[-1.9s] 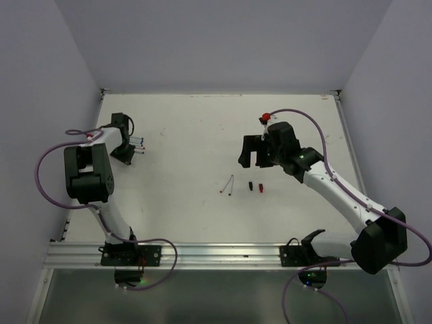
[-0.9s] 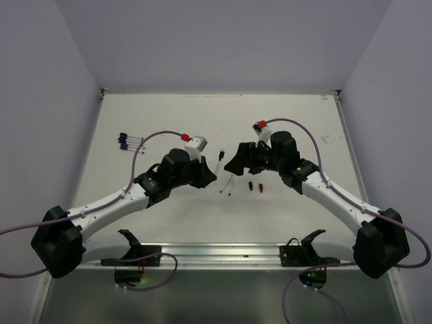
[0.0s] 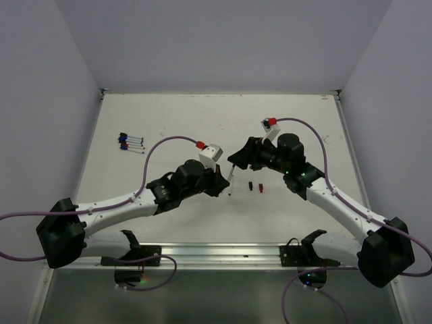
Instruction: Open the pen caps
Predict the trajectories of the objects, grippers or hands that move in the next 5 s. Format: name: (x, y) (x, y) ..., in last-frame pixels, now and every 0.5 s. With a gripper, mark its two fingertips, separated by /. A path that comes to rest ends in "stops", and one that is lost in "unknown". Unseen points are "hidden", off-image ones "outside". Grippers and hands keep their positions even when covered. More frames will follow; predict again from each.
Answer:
white pen with black end: (230, 175) (233, 175) (233, 173) (234, 171) (230, 171) (231, 161) (230, 168) (217, 161) hidden hidden hidden
black pen cap: (234, 164) (237, 163) (236, 162) (237, 161) (234, 159) (235, 150) hidden (253, 156) (268, 162) (278, 185) (274, 187)
robot's left gripper: (228, 183)/(228, 183) (232, 181)/(232, 181) (228, 179)/(235, 182) (225, 173)/(239, 179) (235, 177)/(235, 177) (234, 165)/(234, 165) (233, 178)/(233, 178) (213, 159)/(213, 159) (205, 175)/(205, 175) (210, 183)/(210, 183) (218, 185)/(218, 185)
robot's right gripper: (228, 158)/(238, 157) (229, 158)/(236, 158) (230, 158)/(232, 158) (231, 156)/(233, 156) (228, 154)/(230, 154) (229, 144)/(231, 143) (234, 156)/(236, 156) (246, 155)/(248, 156) (266, 156)/(268, 156) (277, 184)/(280, 184) (272, 186)/(274, 186)

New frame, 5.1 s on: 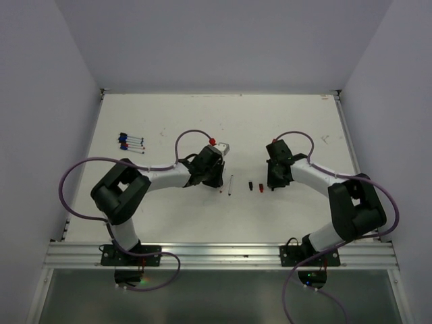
white pen with blue end: (134, 151) (134, 151) (134, 151) (134, 151) (134, 151) hidden hidden (134, 151) (133, 151) (131, 155) (137, 167)
robot's left gripper: (221, 183)/(221, 183) (223, 183)/(226, 183) (221, 183)/(226, 184) (214, 186)/(220, 187) (207, 180)/(216, 182) (150, 159)/(169, 148) (131, 164)/(143, 149) (132, 164)/(142, 150) (129, 163)/(138, 151) (132, 157)/(134, 155) (137, 167)/(137, 167)
robot's right gripper: (270, 185)/(273, 186) (268, 184)/(271, 184) (268, 184)/(271, 184) (263, 184)/(271, 184) (260, 176)/(275, 177) (246, 160)/(266, 161) (246, 158)/(265, 158) (245, 157)/(265, 158) (245, 157)/(265, 157) (247, 154)/(268, 155) (245, 157)/(265, 157)

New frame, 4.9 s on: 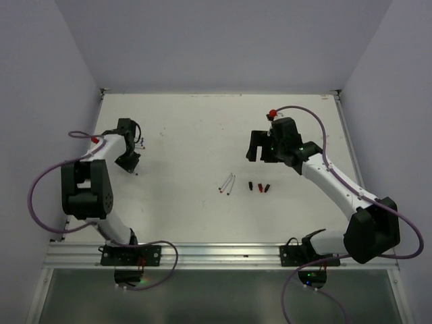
white pen with blue end: (130, 168) (189, 155) (210, 164) (215, 167) (217, 169) (217, 169) (218, 168) (218, 169) (218, 162) (219, 169) (227, 169)
blue pen cap: hidden (190, 142) (214, 150) (219, 154) (220, 156) (220, 157) (221, 156) (221, 155) (218, 151) (225, 157) (236, 158)
robot's left gripper: (132, 170)/(132, 170) (189, 159)/(189, 159) (210, 167)/(210, 167) (216, 171)/(216, 171) (217, 172)/(217, 172) (208, 166)/(224, 171) (222, 170)/(222, 170) (225, 170)/(225, 170) (218, 161)/(218, 161) (222, 168)/(222, 168) (234, 166)/(234, 166)
robot's right gripper: (247, 156)/(267, 156) (228, 159)/(244, 158) (214, 153)/(225, 152) (211, 151)/(219, 151) (213, 153)/(214, 153) (213, 154)/(215, 154) (213, 152)/(215, 152) (211, 150)/(211, 149) (213, 141)/(216, 141) (219, 149)/(221, 149) (233, 144)/(235, 145)

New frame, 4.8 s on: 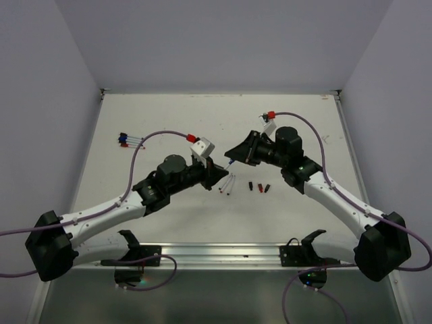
white pen with blue end: (223, 171) (235, 167) (227, 184) hidden (210, 177) (215, 177) (218, 177) stops
blue pen cap: (233, 160) (242, 153) (261, 136) (268, 153) (277, 172) (279, 185) (277, 186) (276, 189) stops
robot's left gripper: (227, 171)/(227, 171) (240, 167)/(240, 167) (233, 184)/(233, 184) (205, 167)/(205, 167) (206, 179)/(206, 179) (214, 178)/(214, 178) (220, 177)/(221, 178) (220, 178)/(222, 178) (217, 179)/(222, 180) (201, 174)/(215, 175) (135, 155)/(147, 143)
robot's right gripper: (227, 152)/(229, 153) (240, 143)/(242, 144) (255, 119)/(257, 120) (265, 142)/(268, 143) (277, 169)/(280, 170) (277, 184)/(281, 184) (274, 183)/(278, 183) (271, 184)/(277, 185) (270, 177)/(278, 178) (263, 159)/(286, 162) (249, 152)/(270, 155)

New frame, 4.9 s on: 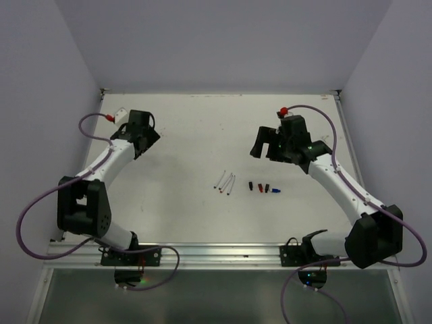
white pen with red end: hidden (135, 147) (135, 147) (135, 147) (134, 148) (134, 148) hidden hidden hidden hidden (217, 146)
robot's left gripper: (139, 151)/(153, 139) (132, 157)/(142, 144) (133, 154)/(142, 142) (133, 157)/(142, 146) (132, 158)/(141, 147) (131, 158)/(142, 149) (134, 159)/(141, 152) (135, 159)/(138, 155) (134, 163)/(134, 163) (134, 154)/(134, 154) (202, 151)/(202, 151)
robot's right gripper: (251, 153)/(273, 156) (247, 151)/(267, 154) (248, 150)/(268, 152) (248, 150)/(268, 152) (248, 149)/(268, 151) (249, 150)/(269, 152) (249, 151)/(269, 153) (249, 150)/(270, 152) (249, 150)/(270, 152) (248, 151)/(268, 152) (239, 154)/(255, 154)

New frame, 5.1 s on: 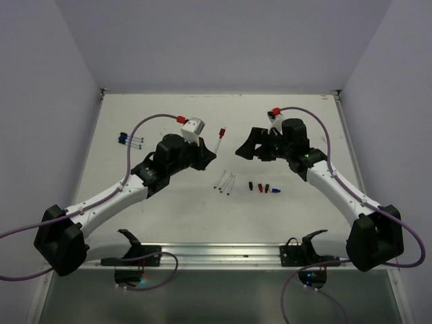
white pen with red end: (217, 146) (228, 156) (234, 163) (234, 162) (234, 161) (234, 161) (230, 164) (234, 155) (228, 166) (229, 179) (213, 160)
red pen cap: (222, 132) (236, 140) (241, 148) (240, 148) (240, 148) (240, 148) (234, 151) (237, 142) (232, 154) (243, 138) (266, 139)
robot's left gripper: (214, 155)/(214, 155) (227, 161)/(227, 161) (232, 167)/(232, 167) (233, 168)/(233, 168) (223, 160)/(236, 168) (239, 161)/(240, 162) (237, 167)/(238, 168) (236, 156)/(237, 156) (232, 168)/(232, 168) (230, 183)/(231, 183) (213, 159)/(214, 159)
robot's right gripper: (236, 152)/(252, 153) (230, 143)/(243, 142) (229, 142)/(238, 141) (230, 142)/(233, 142) (231, 142)/(232, 142) (229, 142)/(231, 142) (223, 144)/(224, 144) (227, 133)/(228, 134) (225, 146)/(227, 147) (236, 126)/(237, 127) (261, 128)/(263, 128)

